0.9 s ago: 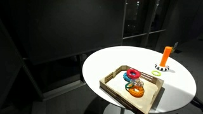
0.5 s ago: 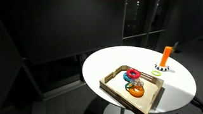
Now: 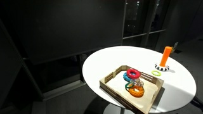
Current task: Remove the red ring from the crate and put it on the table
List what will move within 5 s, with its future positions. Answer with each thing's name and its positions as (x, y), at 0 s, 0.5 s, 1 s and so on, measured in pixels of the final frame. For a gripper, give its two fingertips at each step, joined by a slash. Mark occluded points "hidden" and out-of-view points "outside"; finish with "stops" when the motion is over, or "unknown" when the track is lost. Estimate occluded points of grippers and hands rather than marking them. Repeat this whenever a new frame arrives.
gripper: outside (184, 21)/(178, 27) (167, 31)/(160, 36) (166, 32)/(159, 37) (154, 39)/(146, 44) (143, 56)/(135, 60) (142, 69)/(134, 73) (141, 74)/(134, 79) (139, 73)/(131, 78) (136, 73)/(129, 78) (133, 75)/(128, 78)

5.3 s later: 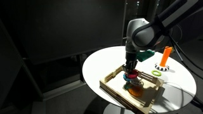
red ring: (132, 74) (130, 68) (135, 60) (143, 60) (148, 64) (153, 69) stops
gripper: (131, 74)/(127, 76) (129, 69)/(126, 70) (133, 60)/(131, 61) (141, 59)/(138, 60) (146, 64)/(144, 65) (151, 69)/(148, 70) (153, 70)/(149, 71) (156, 66)/(146, 69) (158, 60)/(149, 63) (165, 52)/(157, 56) (171, 40)/(163, 44)

